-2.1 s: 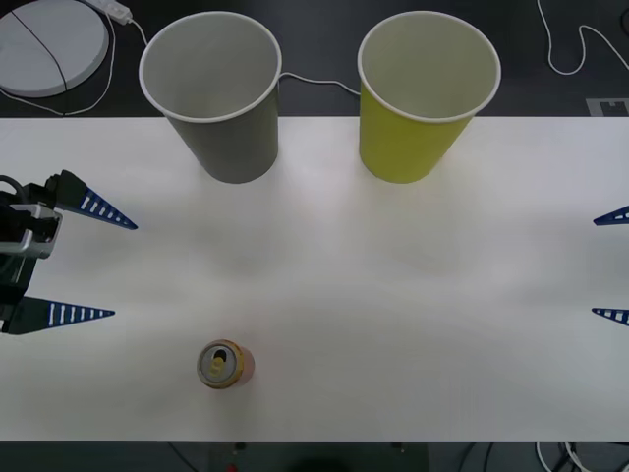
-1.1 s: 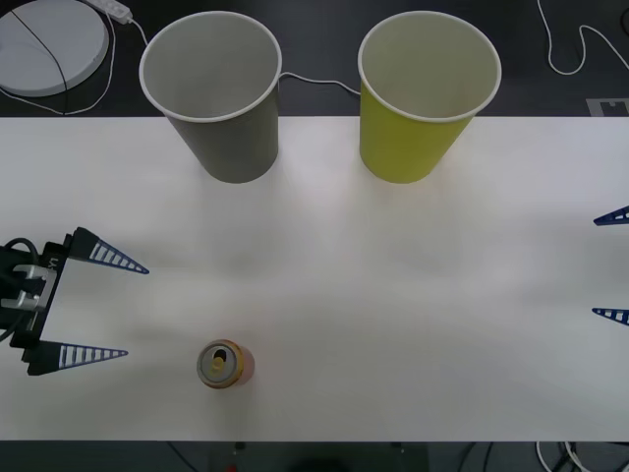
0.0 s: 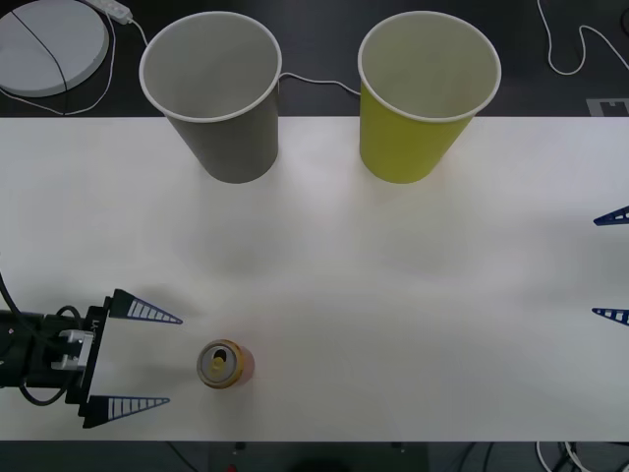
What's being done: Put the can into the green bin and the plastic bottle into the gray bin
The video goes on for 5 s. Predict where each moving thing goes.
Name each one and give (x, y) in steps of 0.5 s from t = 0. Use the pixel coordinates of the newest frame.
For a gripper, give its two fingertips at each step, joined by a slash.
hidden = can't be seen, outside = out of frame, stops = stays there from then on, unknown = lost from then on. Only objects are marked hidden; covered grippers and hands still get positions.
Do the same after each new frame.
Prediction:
orange and red soda can: (225, 364) (225, 364) (225, 364) (226, 363) (226, 361) (225, 357) (208, 340) (172, 313) (150, 273) (168, 202) (185, 132)
robot's left gripper: (166, 399)/(180, 326) (188, 404)/(197, 333) (213, 408)/(219, 337) (239, 399)/(239, 329) (246, 390)/(246, 336) (246, 370)/(246, 354) (231, 356)/(231, 340) (192, 326)/(192, 310) (164, 290)/(162, 274) (160, 233)/(154, 219) (178, 164)/(171, 149)

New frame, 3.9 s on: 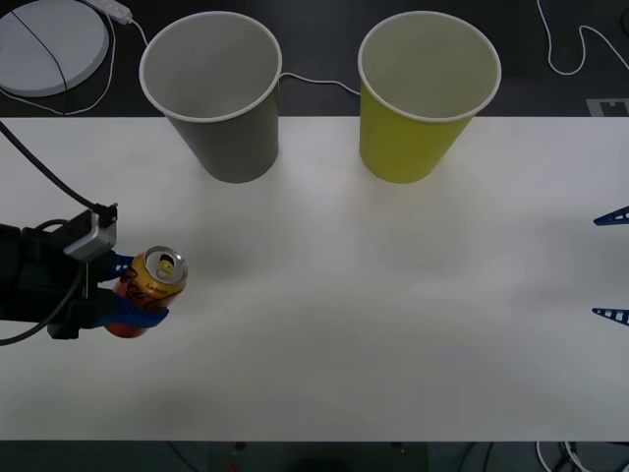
orange and red soda can: (145, 292) (163, 221) (180, 151) (202, 80) (283, 19) (384, 3) (457, 0) (472, 0) (438, 63) (401, 127) hidden
robot's left gripper: (170, 306)/(168, 290) (157, 247)/(152, 232) (161, 181)/(154, 166) (223, 104)/(216, 89) (296, 40)/(286, 24) (401, 15)/(390, 1) outside outside (507, 8)/outside (522, 18)/outside (450, 15)/outside

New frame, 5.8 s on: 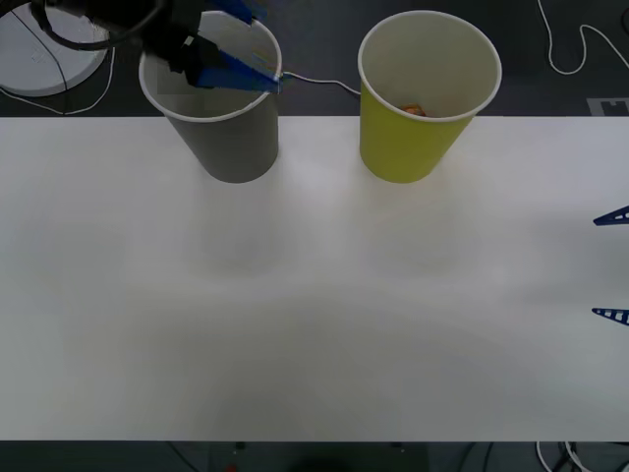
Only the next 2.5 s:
robot's left gripper: (275, 85)/(255, 22) (197, 160)/(190, 88) (146, 220)/(145, 142) (110, 277)/(114, 195) (100, 304)/(112, 222) (93, 313)/(109, 231)

